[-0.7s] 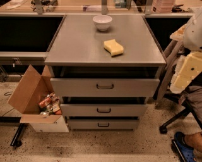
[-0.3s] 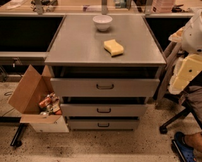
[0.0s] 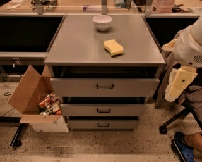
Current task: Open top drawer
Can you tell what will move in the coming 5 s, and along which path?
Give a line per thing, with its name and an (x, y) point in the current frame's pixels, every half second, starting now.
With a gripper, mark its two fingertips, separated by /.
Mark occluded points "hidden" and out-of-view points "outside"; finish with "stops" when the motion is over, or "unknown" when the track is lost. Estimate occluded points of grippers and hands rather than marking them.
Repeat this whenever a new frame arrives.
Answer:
robot gripper with yellow fingers: (162, 48)/(169, 100) (150, 66)/(162, 112) (143, 72)/(157, 115) (138, 74)/(153, 113) (133, 77)/(148, 111) (132, 76)/(145, 108) (131, 76)/(142, 106) (130, 76)/(139, 104) (129, 77)/(137, 104) (129, 78)/(135, 102) (130, 83)/(134, 100)

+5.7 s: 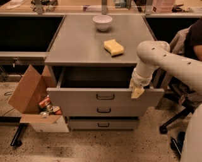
gray drawer with metal handle: (105, 87) (105, 87) (105, 87) (105, 88) (105, 88) (105, 91) (106, 95) (106, 101) stops
robot gripper with yellow fingers: (130, 89)/(133, 97) (130, 89)/(133, 98) (129, 85)/(136, 103) (129, 83)/(141, 109) (132, 88)/(146, 115) (136, 94)/(151, 121) (140, 101)/(151, 123) (148, 114)/(154, 127) (150, 118)/(154, 126) (150, 113)/(158, 127) (150, 108)/(162, 129)

